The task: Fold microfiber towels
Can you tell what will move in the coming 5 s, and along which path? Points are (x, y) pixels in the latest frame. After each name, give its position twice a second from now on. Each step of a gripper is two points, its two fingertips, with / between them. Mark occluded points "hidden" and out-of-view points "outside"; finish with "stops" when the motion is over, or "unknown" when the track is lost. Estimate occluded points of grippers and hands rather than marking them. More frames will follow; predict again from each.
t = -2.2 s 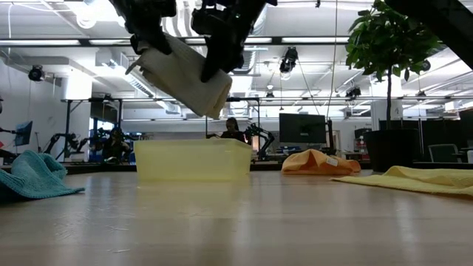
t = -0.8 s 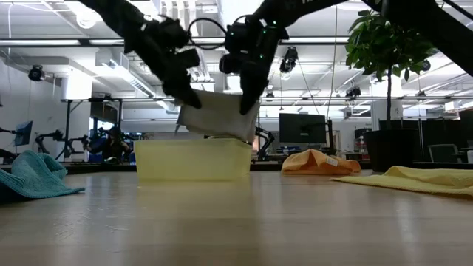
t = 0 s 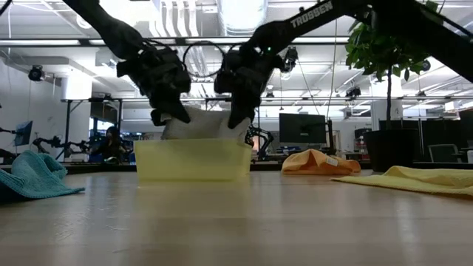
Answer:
white microfiber towel: (207, 133) (202, 146) (204, 145) (204, 143) (201, 145) (198, 149) (196, 152) (196, 155) (199, 157) stops
robot's left gripper: (187, 122)/(187, 122) (187, 140)/(187, 140) (195, 133)/(195, 133) (192, 126)/(192, 126) (184, 139)/(184, 138) (188, 142)/(188, 142) (189, 144)/(193, 142) (181, 126)/(188, 125) (171, 108)/(178, 106) (169, 109)/(176, 108) (159, 107)/(167, 104)
robot's right gripper: (229, 129)/(229, 129) (231, 143)/(231, 143) (230, 143)/(230, 144) (228, 131)/(228, 133) (228, 148)/(229, 150) (227, 145)/(228, 147) (229, 135)/(230, 137) (224, 136)/(227, 138) (223, 157)/(224, 157) (232, 151)/(232, 151) (196, 139)/(196, 139)

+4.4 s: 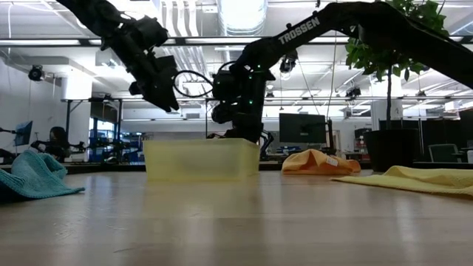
robot's left gripper: (169, 109)/(176, 108) (162, 110)/(170, 107) (156, 96)/(164, 92) (180, 123)/(181, 123) (199, 148)/(199, 148) (203, 137)/(203, 137) (191, 159)/(191, 159) (193, 136)/(193, 136) (178, 115)/(178, 115) (225, 144)/(225, 144) (235, 109)/(235, 109)
robot's right gripper: (242, 160)/(243, 160) (197, 134)/(198, 134) (194, 145)/(194, 145) (230, 79)/(230, 79) (252, 37)/(252, 37) (261, 59)/(261, 59) (254, 58)/(254, 58) (262, 71)/(262, 71) (291, 100)/(291, 100) (333, 83)/(333, 83) (353, 71)/(353, 71)

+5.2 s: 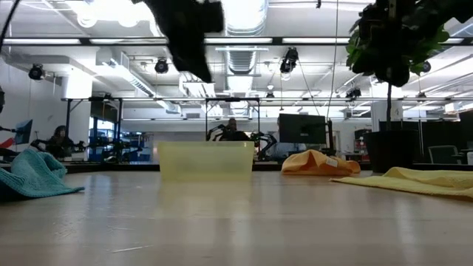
teal microfiber towel: (28, 178) (28, 178) (28, 178) (28, 179) (35, 175) (118, 152) (181, 134) (181, 132) stops
robot's left gripper: (208, 82)/(208, 82) (125, 87)/(123, 83) (87, 149)/(74, 138) (52, 198)/(28, 196) (76, 167)/(75, 167) (169, 56)/(169, 56) (178, 48)/(178, 48) (178, 43)/(178, 43) (176, 40)/(176, 40) (177, 39)/(177, 39) (176, 37)/(176, 37)
robot's right gripper: (352, 71)/(352, 71) (333, 77)/(333, 77) (333, 84)/(333, 84) (333, 82)/(333, 82) (329, 75)/(329, 75) (278, 15)/(278, 18) (200, 30)/(202, 44) (187, 74)/(190, 82) (192, 51)/(194, 59) (188, 79)/(191, 86) (221, 135)/(223, 139)

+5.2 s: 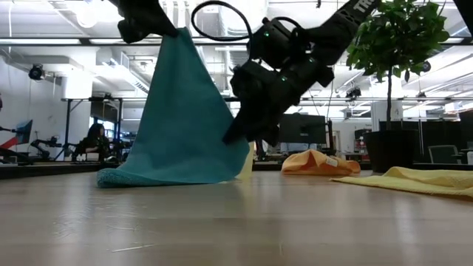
teal microfiber towel: (181, 129) (191, 116) (211, 93) (213, 98) (215, 87) (216, 70) (218, 68) (216, 78) (215, 88) (214, 94) (259, 91)
robot's left gripper: (176, 36)/(176, 36) (175, 30)/(175, 30) (173, 21)/(173, 21) (163, 26)/(163, 26) (154, 27)/(154, 27) (168, 14)/(168, 14) (154, 3)/(154, 3) (158, 18)/(158, 18) (156, 35)/(156, 35) (134, 60)/(134, 60) (148, 81)/(148, 81)
robot's right gripper: (224, 143)/(226, 146) (249, 121)/(249, 121) (271, 53)/(271, 53) (275, 40)/(275, 40) (274, 53)/(274, 53) (272, 16)/(272, 16) (283, 11)/(283, 11) (279, 26)/(279, 26) (280, 38)/(281, 38) (290, 40)/(290, 40) (274, 9)/(274, 9)

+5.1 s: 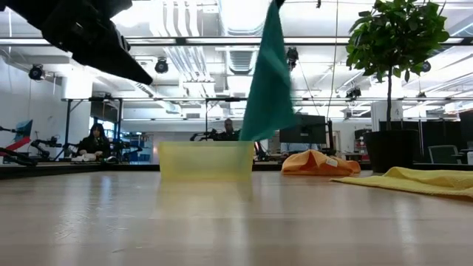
teal microfiber towel: (270, 90) (271, 82) (271, 90) (274, 88) (282, 80) (291, 70) (276, 61) (243, 59) (224, 67) (245, 78) (266, 89)
robot's left gripper: (150, 82)/(150, 82) outside outside outside (275, 18)/(293, 11) (291, 33)/(307, 25) (250, 43)/(250, 43) outside outside outside outside
robot's right gripper: (273, 5)/(273, 5) outside (276, 6)/(276, 6) outside outside outside outside outside outside outside outside

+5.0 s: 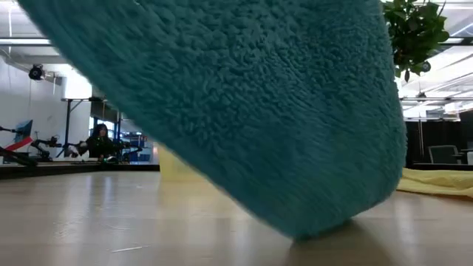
teal microfiber towel: (266, 89) (314, 103) (321, 100) (346, 106) (369, 111) (387, 109) (404, 108) (418, 106) (421, 100) (436, 197) (436, 197)
robot's left gripper: outside outside outside outside outside outside outside (360, 84)/(368, 41) (390, 135)/(403, 93) (444, 8)/outside (435, 83)/(440, 44)

